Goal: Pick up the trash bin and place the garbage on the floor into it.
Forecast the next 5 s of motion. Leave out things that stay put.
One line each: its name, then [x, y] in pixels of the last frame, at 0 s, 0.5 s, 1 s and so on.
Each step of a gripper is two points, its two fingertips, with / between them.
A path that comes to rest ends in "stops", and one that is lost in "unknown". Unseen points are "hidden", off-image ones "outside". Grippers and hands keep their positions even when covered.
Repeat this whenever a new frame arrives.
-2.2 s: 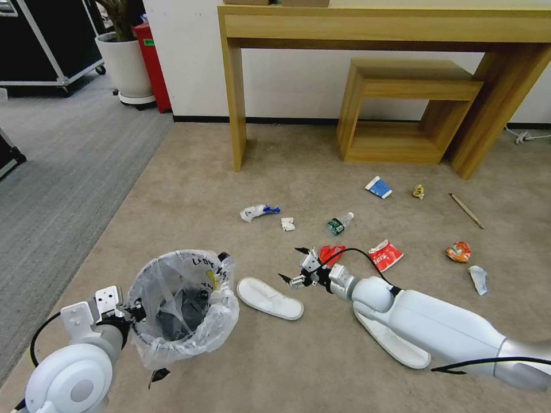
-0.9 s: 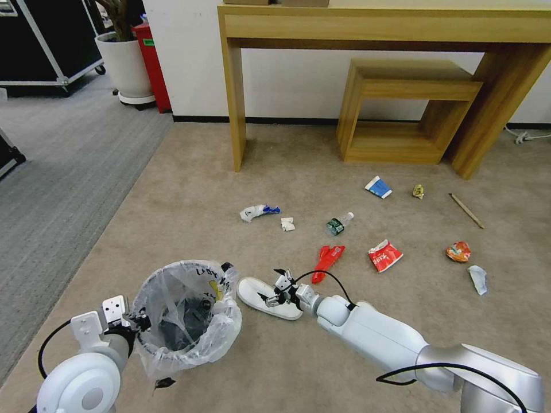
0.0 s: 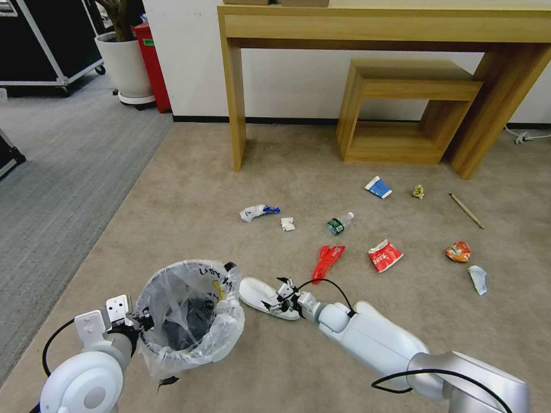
white slipper: [269, 299] [269, 299] [269, 299] [269, 299] [269, 299] [269, 299] [269, 299] [269, 299] [267, 297] [265, 277] [280, 228]
robot's right gripper: [277, 279]/[262, 302] [275, 284]/[259, 306] [274, 285]/[257, 306] [271, 282]/[254, 302] [268, 286]/[251, 305] [267, 290]/[249, 310] [257, 294]/[249, 303] [253, 292]/[253, 292] [258, 287]/[258, 287] [259, 264]/[259, 265] [280, 218]/[280, 218]

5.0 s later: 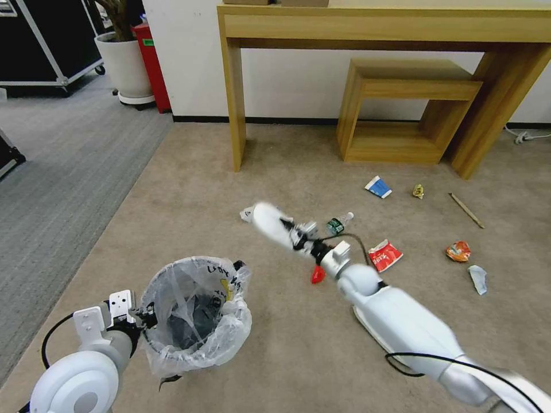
trash bin with plastic liner: [195, 316] [198, 315] [201, 314] [201, 314] [202, 314] [203, 315] [207, 316] [218, 321] [225, 329] [225, 338] [225, 344]
white slipper: [280, 228] [224, 240] [169, 251] [163, 268] [172, 286] [190, 303] [204, 314] [214, 318] [220, 325] [219, 333] [218, 339]
robot's left gripper: [153, 306]/[153, 306] [160, 308]/[160, 308] [159, 308]/[159, 308] [159, 306]/[159, 306] [157, 306]/[158, 306] [158, 307]/[158, 307] [162, 305]/[162, 305] [177, 308]/[177, 308] [184, 316]/[184, 316] [183, 324]/[183, 324] [183, 329]/[183, 329]
robot's right gripper: [280, 218]/[280, 218] [250, 177]/[250, 177] [165, 231]/[165, 231] [162, 263]/[162, 263] [175, 256]/[166, 265] [190, 232]/[166, 258] [294, 175]/[264, 187] [441, 193]/[402, 203] [453, 269]/[427, 291] [431, 308]/[411, 332] [427, 324]/[407, 348]

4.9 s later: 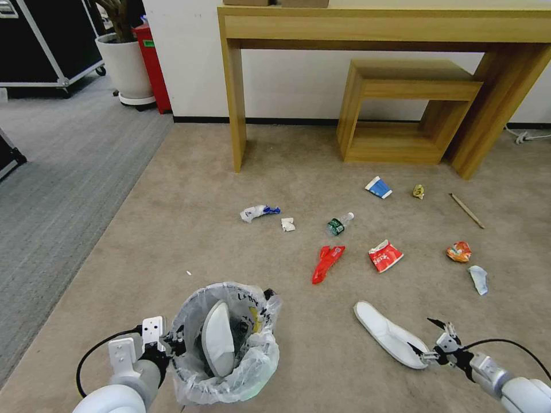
trash bin with plastic liner: [225, 343] [227, 346] [228, 348] [225, 348] [223, 350] [221, 352] [218, 349] [223, 339] [226, 333] [219, 332] [217, 331]
white slipper: [393, 336] [393, 336] [393, 336] [393, 336] [393, 331] [394, 319] [383, 271] [307, 222] [220, 234] [195, 276] [209, 283]
robot's left gripper: [182, 329]/[183, 329] [185, 333]/[185, 333] [185, 336]/[186, 336] [183, 336]/[183, 336] [182, 335]/[182, 335] [180, 338]/[180, 338] [176, 336]/[177, 336] [173, 322]/[173, 322] [186, 315]/[186, 315] [178, 314]/[178, 314] [175, 313]/[175, 313]
robot's right gripper: [428, 320]/[409, 344] [418, 336]/[399, 360] [416, 326]/[396, 348] [405, 323]/[385, 343] [404, 326]/[389, 340] [399, 319]/[396, 321] [391, 273]/[391, 273] [316, 207]/[316, 207] [223, 217]/[223, 218] [205, 278]/[205, 278] [219, 285]/[219, 285]

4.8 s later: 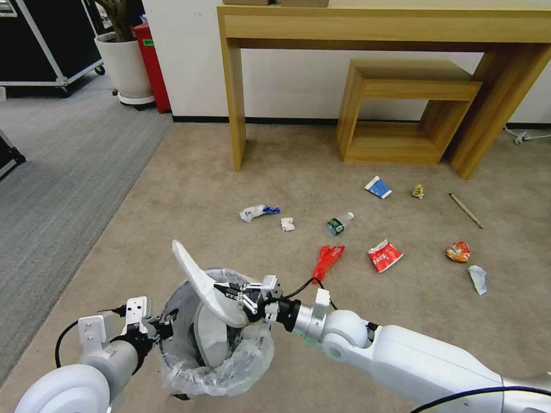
trash bin with plastic liner: [217, 332] [216, 330] [218, 330] [218, 330] [219, 326] [226, 327] [234, 330] [238, 338] [232, 343] [179, 323] [164, 313]
white slipper: [212, 330] [209, 329] [211, 328] [208, 326] [208, 320] [213, 319] [220, 321] [224, 328] [217, 332] [166, 316] [153, 309]
white slipper: [210, 286] [208, 278] [203, 284] [213, 325] [217, 331] [223, 332] [231, 335] [234, 343] [230, 348] [179, 330] [166, 320]
robot's left gripper: [176, 312]/[176, 312] [174, 315]/[174, 315] [175, 315]/[175, 315] [175, 316]/[175, 316] [176, 311]/[176, 311] [182, 303]/[182, 303] [190, 308]/[190, 308] [194, 315]/[194, 315] [181, 321]/[181, 321] [132, 307]/[133, 307] [120, 301]/[120, 301]
robot's right gripper: [218, 286]/[217, 287] [218, 280]/[218, 280] [221, 263]/[212, 277] [229, 246]/[210, 275] [318, 175]/[291, 192] [426, 212]/[388, 220] [479, 244]/[433, 246] [482, 258]/[432, 258] [462, 266]/[415, 266] [453, 259]/[407, 260] [451, 256]/[406, 258]

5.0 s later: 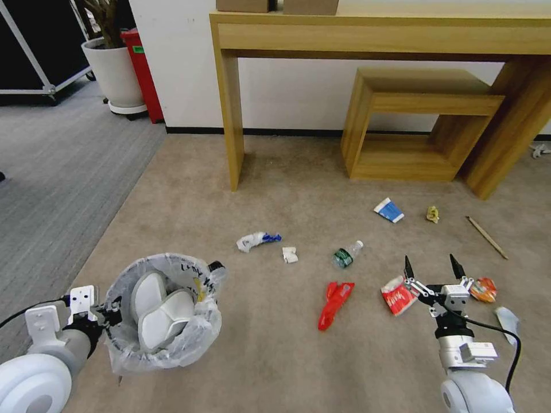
trash bin with plastic liner: [164, 313] [172, 320] [175, 326] [178, 327] [179, 325] [179, 325] [179, 326] stops
white slipper: [153, 309] [160, 315] [163, 320] [166, 320] [167, 319] [167, 319] [168, 320] stops
white slipper: [166, 320] [174, 326] [177, 331] [181, 332] [181, 331] [181, 330] [181, 331] [182, 333] stops
robot's left gripper: [120, 301]/[120, 301] [127, 309]/[127, 309] [131, 312]/[132, 312] [135, 314]/[135, 314] [136, 311]/[136, 311] [137, 312]/[138, 312] stops
robot's right gripper: [451, 256]/[406, 258] [447, 253]/[403, 255] [454, 255]/[408, 255] [449, 255]/[405, 254] [438, 256]/[395, 256] [432, 256]/[391, 256] [428, 257]/[387, 258] [428, 257]/[387, 258] [445, 244]/[401, 245] [435, 246]/[394, 247] [429, 249]/[388, 251]

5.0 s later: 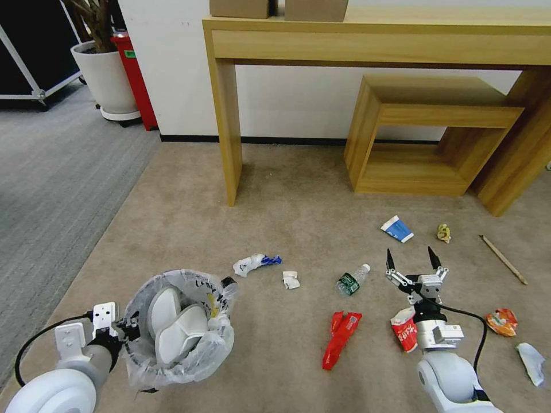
trash bin with plastic liner: [179, 330] [180, 332] [181, 333] [183, 333] [184, 332] [184, 333] [173, 328] [168, 332] [165, 339] [163, 344] [164, 344]
white slipper: [167, 324] [168, 326] [169, 326] [170, 325] [171, 325] [171, 326] [161, 323] [156, 328] [152, 335] [149, 339] [150, 340]
white slipper: [181, 336] [181, 338] [183, 338] [184, 337] [184, 338] [185, 338] [175, 333] [171, 337] [168, 344] stops
robot's left gripper: [137, 315]/[138, 315] [138, 318]/[138, 318] [139, 317]/[139, 317] [141, 318]/[142, 318] [142, 320]/[142, 320] [141, 318]/[141, 318] [129, 312]/[130, 312] [123, 323]/[124, 323] [119, 331]/[120, 331] [120, 336]/[120, 336] [122, 339]/[122, 339]
robot's right gripper: [429, 249]/[388, 251] [426, 249]/[385, 251] [424, 248]/[384, 251] [425, 249]/[385, 252] [425, 250]/[385, 254] [430, 250]/[389, 253] [411, 265]/[377, 262] [389, 312]/[356, 303] [388, 314]/[355, 310] [373, 322]/[342, 318] [374, 333]/[342, 329]

